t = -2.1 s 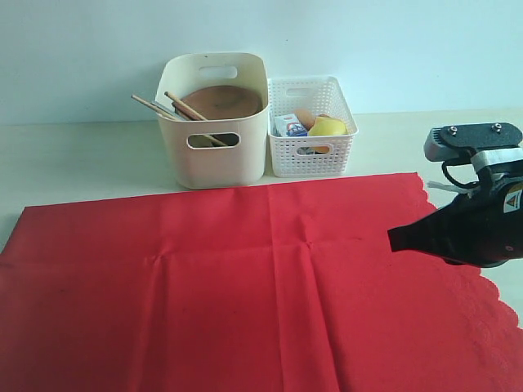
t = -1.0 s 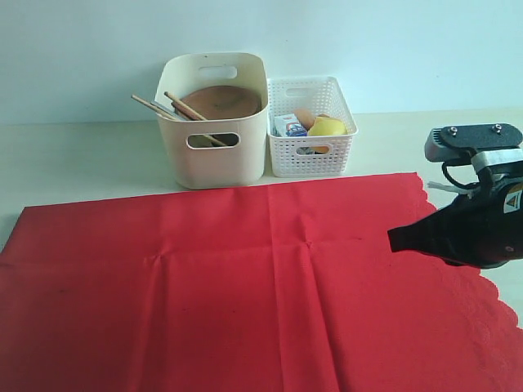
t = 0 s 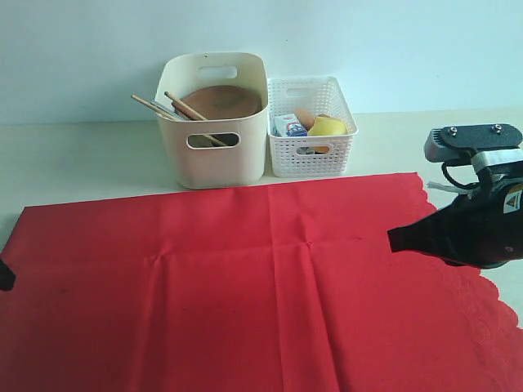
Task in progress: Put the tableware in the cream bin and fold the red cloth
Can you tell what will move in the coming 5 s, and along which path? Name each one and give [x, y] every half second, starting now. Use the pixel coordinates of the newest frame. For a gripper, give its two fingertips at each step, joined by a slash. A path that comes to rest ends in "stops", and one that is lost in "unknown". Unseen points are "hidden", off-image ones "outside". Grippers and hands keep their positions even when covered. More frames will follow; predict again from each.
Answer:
red scalloped cloth: [255, 292] [255, 292] [255, 292] [255, 292] [256, 290] [254, 286] [260, 282] [287, 279] [332, 281] [353, 288] [356, 292]
robot's left gripper: outside/[37, 285] outside/[35, 293] [13, 333]/[50, 300] [37, 339]/[67, 300] [64, 306]/[67, 302] [72, 266]/[73, 265] [90, 233]/[92, 232] [203, 197]/[204, 196] [326, 176]/[328, 175] [397, 175]/[400, 174] [393, 194]/[396, 193]
robot's right gripper: [422, 244]/[423, 244] [422, 244]/[423, 244] [422, 244]/[423, 244] [422, 243]/[422, 243] [414, 220]/[415, 220] [424, 250]/[425, 250] [421, 306]/[422, 306] [415, 306]/[416, 306] [416, 307]/[416, 307] [416, 307]/[416, 307] [434, 260]/[434, 259]

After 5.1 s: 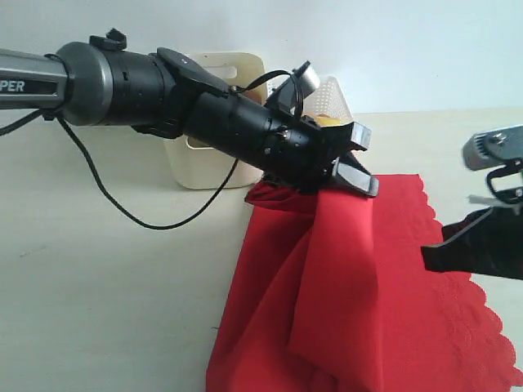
red scalloped cloth: [356, 292] [360, 294] [360, 293] [360, 293] [360, 293] [360, 293] [360, 293] [360, 293] [360, 293] [362, 289] [379, 276]
robot's left gripper: [400, 198]/[409, 195] [422, 201]/[473, 216] [415, 229]/[451, 283] [408, 197]/[439, 260] [278, 139]/[307, 184] [205, 111]/[206, 111] [194, 69]/[195, 70] outside outside outside outside
robot's right gripper: [443, 242]/[444, 241] [502, 173]/[502, 173] [494, 178]/[494, 178] [494, 178]/[494, 178] [491, 164]/[492, 164] [460, 98]/[460, 98] [377, 171]/[407, 143] [328, 240]/[340, 183] [336, 255]/[344, 210] [352, 183]/[353, 181] [413, 168]/[414, 168]

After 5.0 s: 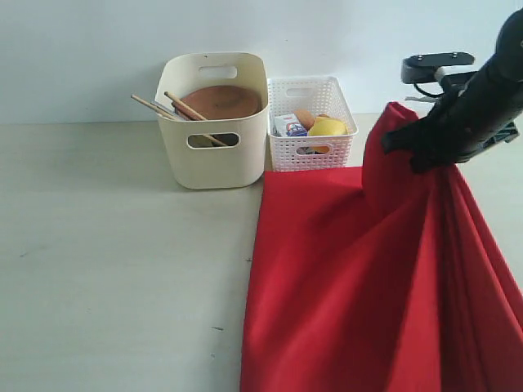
red scalloped cloth: [379, 276] [382, 281] [382, 283] [381, 285] [381, 285] [382, 284] [374, 284] [373, 284] [373, 284] [374, 284] [408, 274]
robot's left gripper: outside outside [161, 90]/[162, 91] [171, 115]/[172, 115] stops
robot's right gripper: [413, 168]/[414, 168] [429, 201]/[469, 204] [448, 165]/[502, 159] [396, 194]/[428, 166] [394, 211]/[419, 189] [410, 201]/[411, 200] [366, 165]/[368, 164] [406, 157]/[451, 149] [433, 234]/[482, 236] [396, 248]/[452, 249] [440, 251]/[455, 248]

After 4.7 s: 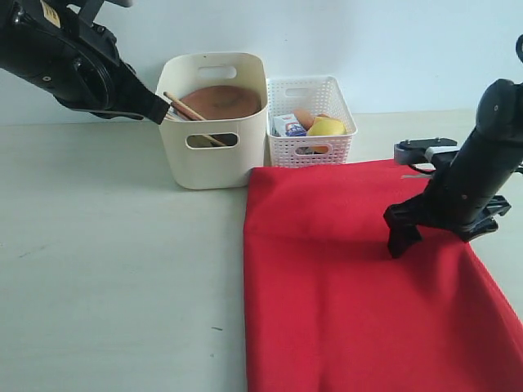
red scalloped cloth: [374, 283] [431, 268] [458, 265] [457, 252] [449, 245] [449, 246] [447, 233] [445, 211] [440, 190] [438, 182] [437, 180]
robot's left gripper: [172, 112]/[173, 112] [172, 112]/[173, 112] [167, 101]/[168, 101] [166, 100]/[167, 101] [166, 100]/[167, 100] [167, 99]/[167, 99] [180, 96]/[180, 97] [176, 81]/[176, 81] [144, 7]/[145, 7] outside outside
robot's right gripper: [391, 253]/[445, 247] [475, 244]/[481, 241] outside [509, 221]/[516, 222] outside [480, 204]/[480, 204] [467, 223]/[467, 223] [450, 194]/[450, 194] [436, 168]/[437, 168] [428, 158]/[429, 158] [426, 154]/[426, 154]

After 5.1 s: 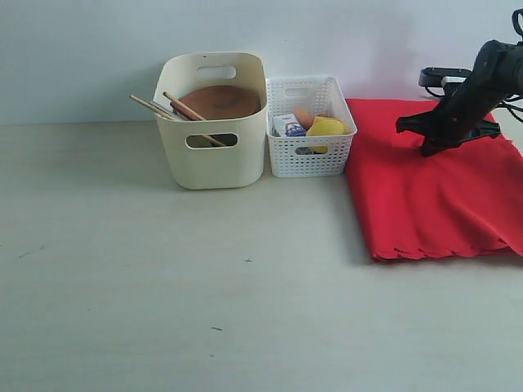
robot's left gripper: outside outside outside [132, 15]/[133, 15] [94, 40]/[94, 40] outside outside outside outside outside outside
robot's right gripper: [426, 154]/[427, 154] [438, 120]/[439, 120] [470, 111]/[471, 111] outside outside outside stops

